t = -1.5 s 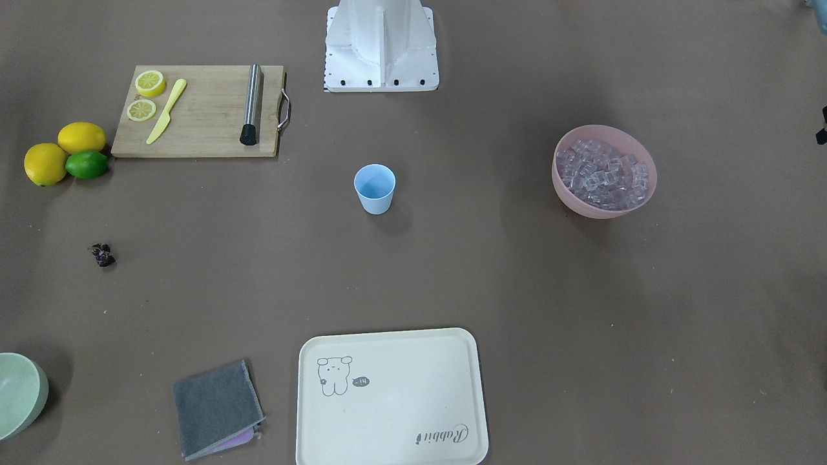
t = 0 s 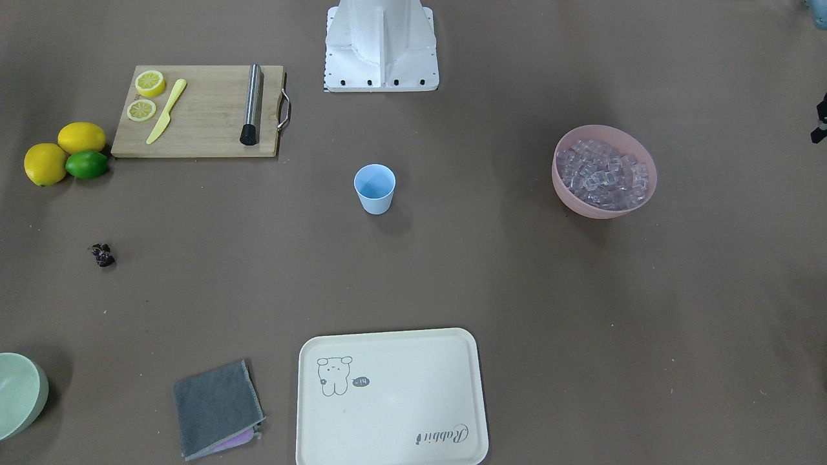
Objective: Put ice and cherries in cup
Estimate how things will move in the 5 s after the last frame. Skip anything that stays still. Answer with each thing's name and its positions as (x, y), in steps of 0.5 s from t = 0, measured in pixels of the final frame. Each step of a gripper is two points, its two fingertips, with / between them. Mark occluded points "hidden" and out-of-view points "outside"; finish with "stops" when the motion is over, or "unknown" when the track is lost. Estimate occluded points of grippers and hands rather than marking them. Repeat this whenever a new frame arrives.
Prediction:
robot's left gripper: outside/(815, 140) (809, 165)/(754, 148) (727, 157)/(676, 142) (665, 162)/(616, 150) (626, 158)/(586, 146) (614, 167)/(579, 153) (616, 172)/(584, 157) (610, 175)/(580, 161) (608, 176)/(580, 163) (604, 176)/(582, 166) (595, 172)/(586, 168)

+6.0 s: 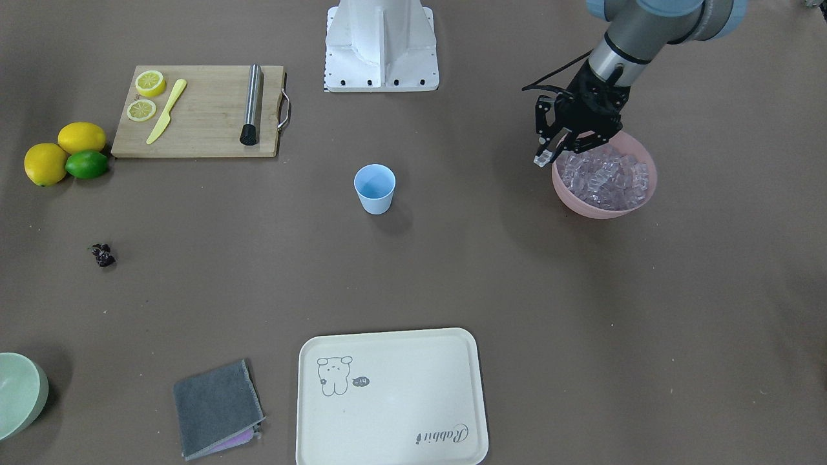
clear ice cube: (543, 159) (467, 166) (391, 174) (373, 182) (371, 190) stops
robot's left gripper: (551, 160)/(541, 155) (456, 164)/(446, 160) (387, 176)/(376, 172) (371, 184)/(360, 180) (377, 184)/(365, 180) (418, 172)/(386, 160) (516, 170)/(484, 156) (602, 174)/(571, 157) (616, 180)/(585, 164) (617, 183)/(589, 168) (617, 186)/(591, 172)

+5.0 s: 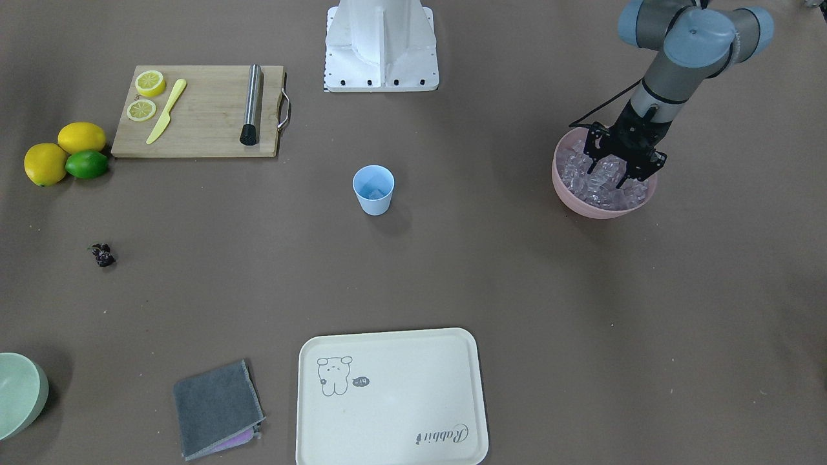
clear ice cube: (606, 177) (606, 177) (604, 175) (572, 170) (531, 164) (474, 165) (414, 168) (373, 177) (375, 194) stops
robot's left gripper: (617, 186)/(591, 172) (615, 186)/(591, 174) (607, 182)/(596, 176) (606, 171)/(594, 165) (548, 170)/(536, 163) (436, 163)/(424, 157) (381, 171)/(368, 166) (378, 177)/(366, 172) (390, 178)/(357, 166) (481, 186)/(448, 171) (608, 189)/(575, 172)

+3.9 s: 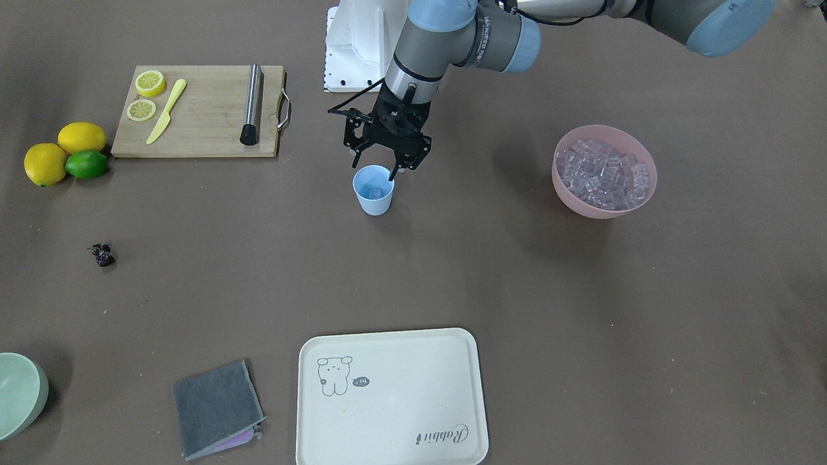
robot's left gripper: (386, 178)/(359, 169) (456, 182)/(422, 168) (589, 191)/(556, 175) (645, 179)/(611, 164) (636, 178)/(604, 166) (625, 176)/(593, 167) (629, 163)/(596, 157) (624, 170)/(592, 166) (623, 176)/(592, 172) (622, 176)/(592, 172) (613, 176)/(592, 173)

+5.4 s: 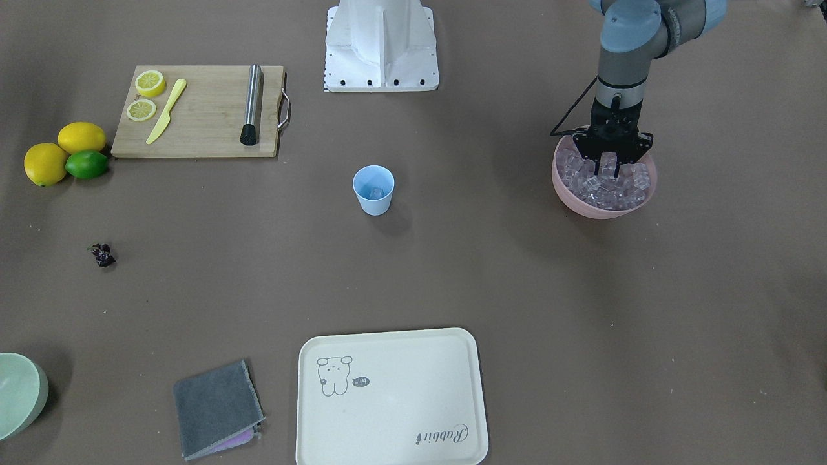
clear ice cube: (606, 171) (606, 171) (606, 171) (606, 172) (607, 173) (607, 174) (604, 172) (596, 167) (589, 162) (505, 160) (444, 162)
robot's left gripper: (616, 175)/(597, 172) (601, 156)/(599, 156) (599, 169)/(593, 168) (616, 173)/(584, 170) (620, 174)/(595, 172) (622, 176)/(596, 174) (621, 176)/(598, 175) (619, 176)/(605, 175) (600, 167)/(586, 166) (507, 161)/(493, 158) (438, 180)/(424, 177)
robot's right gripper: outside outside outside outside outside outside outside outside outside outside (39, 186)/outside

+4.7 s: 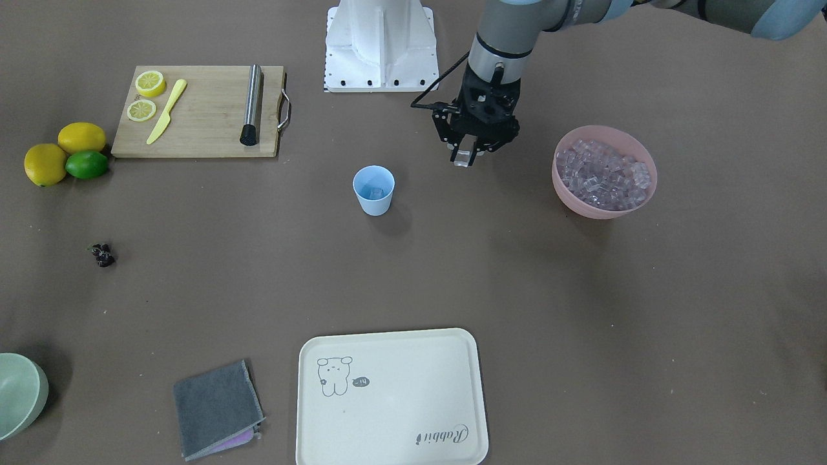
clear ice cube: (461, 159) (428, 165) (395, 171) (378, 177) (376, 183) (374, 189) stops
dark cherries: (102, 254) (102, 254) (102, 254) (102, 254) (102, 254) (102, 254) (104, 254) (109, 252) (174, 231) (283, 196) (358, 175)
robot's left gripper: (466, 164)/(452, 160) (419, 189)/(405, 186) (391, 179)/(377, 177) (379, 181)/(365, 178) (377, 184)/(363, 181) (381, 184)/(358, 179) (389, 183)/(353, 176) (391, 181)/(356, 173) (457, 177)/(423, 168) (547, 179)/(513, 169) (583, 180)/(546, 170)
robot's right gripper: outside (69, 192)/(15, 211) (93, 194)/(40, 213) (101, 193)/(49, 213) (109, 200)/(58, 219) (111, 227)/(64, 246) (111, 236)/(73, 251) (99, 243)/(97, 244) (153, 221)/(152, 222) (285, 181)/(284, 181) (363, 159)/(362, 160)

